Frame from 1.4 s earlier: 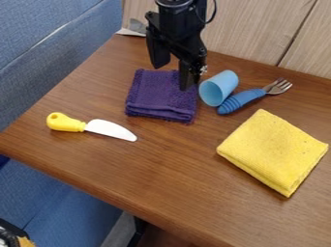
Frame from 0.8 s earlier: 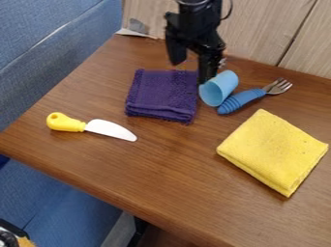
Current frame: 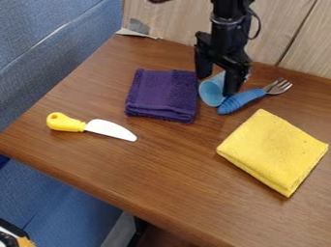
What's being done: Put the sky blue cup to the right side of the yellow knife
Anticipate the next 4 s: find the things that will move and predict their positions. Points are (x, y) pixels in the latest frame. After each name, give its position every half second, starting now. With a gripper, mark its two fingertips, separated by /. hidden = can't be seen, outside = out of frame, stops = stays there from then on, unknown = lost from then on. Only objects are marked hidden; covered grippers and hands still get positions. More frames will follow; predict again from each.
sky blue cup: (218, 88) (217, 85) (218, 82) (224, 61) (194, 65) (161, 92) (151, 125) (152, 139) (152, 143)
black robot gripper: (204, 77)/(230, 94) (205, 79)/(228, 95) (207, 79)/(228, 94) (211, 57)/(235, 72) (180, 59)/(205, 79) (148, 86)/(170, 108) (139, 119)/(157, 142) (141, 133)/(157, 156) (140, 137)/(158, 161)

